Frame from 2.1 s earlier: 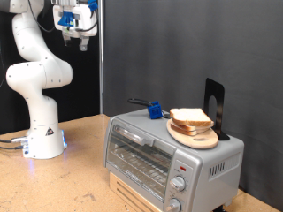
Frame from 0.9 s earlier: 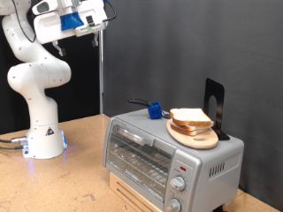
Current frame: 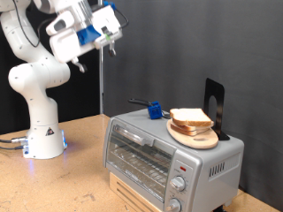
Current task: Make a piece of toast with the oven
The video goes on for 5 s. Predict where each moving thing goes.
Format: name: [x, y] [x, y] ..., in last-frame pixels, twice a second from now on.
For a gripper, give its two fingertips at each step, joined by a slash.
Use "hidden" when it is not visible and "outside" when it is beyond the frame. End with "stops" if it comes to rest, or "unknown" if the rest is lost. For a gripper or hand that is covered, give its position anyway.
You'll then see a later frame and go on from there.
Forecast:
glass oven door with silver handle: [138, 162] [138, 162] [138, 162] [138, 162] [138, 162] [137, 162] [136, 163] [135, 163] [130, 169] [124, 174] [119, 182]
gripper: [88, 69]/[109, 58] [87, 86]/[107, 75] [84, 92]/[104, 81] [100, 98]/[118, 86] [102, 115]/[119, 104] [101, 127]/[120, 117] [101, 137]/[120, 127] [96, 139]/[115, 129] [82, 143]/[103, 135] [69, 151]/[91, 144] [58, 161]/[81, 156]

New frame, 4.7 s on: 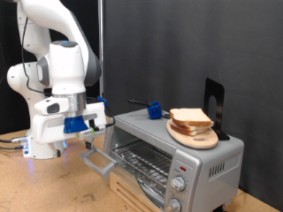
glass oven door with silver handle: [122, 176] [117, 185] [113, 194] [108, 202] stops
gripper: [63, 155]/[86, 149] [54, 167]/[79, 162] [48, 185]/[74, 182] [55, 205]/[80, 204] outside/[91, 208] [79, 193]/[101, 182] [83, 181]/[103, 167] [77, 155]/[95, 138] [65, 133]/[84, 115] [77, 120]/[92, 101] [101, 100]/[107, 89]

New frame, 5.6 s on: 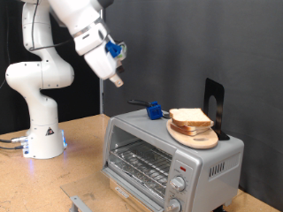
gripper: [120, 83]/[122, 74] [141, 65]/[138, 59] [144, 63]/[141, 59] [142, 62]/[140, 58] [143, 64]/[143, 59] [148, 75]/[146, 71] [149, 83]/[148, 79] [152, 95]/[150, 90] [153, 104]/[150, 99] [153, 109]/[150, 104] [154, 112]/[150, 107]

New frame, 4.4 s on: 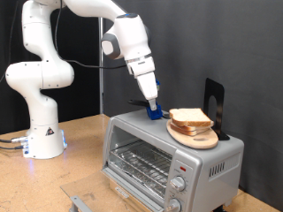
spatula with blue grip block: [157, 110] [157, 110] [157, 110] [157, 110] [157, 110] [157, 109] [156, 103] [155, 97] [154, 91] [151, 87] [147, 81]
gripper: [153, 108]/[150, 103] [154, 112]/[150, 106] [155, 114]/[151, 108] [156, 115]/[152, 109] [157, 115]/[153, 109] [156, 114]/[153, 109] [155, 114]/[153, 110] [155, 105]/[153, 101] [151, 94]/[149, 91] [154, 85]/[154, 81] [138, 82]/[141, 77]

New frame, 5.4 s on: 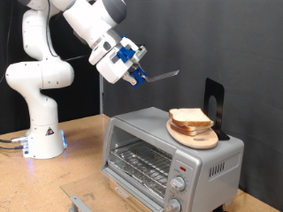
spatula with blue grip block: [144, 76] [123, 87] [106, 95] [104, 99] [114, 101] [124, 105] [132, 108] [135, 109] [134, 108] [134, 106] [136, 106]
gripper: [137, 82]/[141, 77] [114, 92]/[119, 87] [97, 100]/[102, 95] [95, 104]/[100, 99] [107, 104]/[112, 100] [117, 107]/[122, 103] [126, 111]/[131, 106] [129, 112]/[133, 107] [128, 111]/[133, 106] [129, 108]/[133, 103] [129, 110]/[134, 105]

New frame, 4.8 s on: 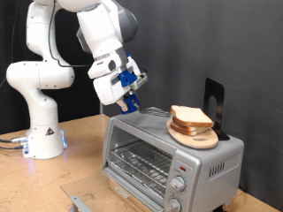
spatula with blue grip block: [135, 105] [138, 107] [143, 108] [150, 108] [157, 109] [162, 111] [167, 111] [159, 106] [146, 103] [131, 102] [110, 105]
slice of white bread: [191, 116] [194, 117] [195, 117] [196, 118] [197, 118] [199, 118] [200, 114] [191, 108] [178, 103] [162, 101] [141, 105]
gripper: [128, 108]/[133, 104] [132, 110]/[137, 106] [137, 111]/[141, 107] [144, 110]/[149, 106] [152, 112]/[156, 107] [157, 114]/[161, 110] [162, 115]/[166, 111] [154, 112]/[158, 107] [140, 104]/[143, 99] [123, 107]/[127, 101] [92, 110]/[96, 104]

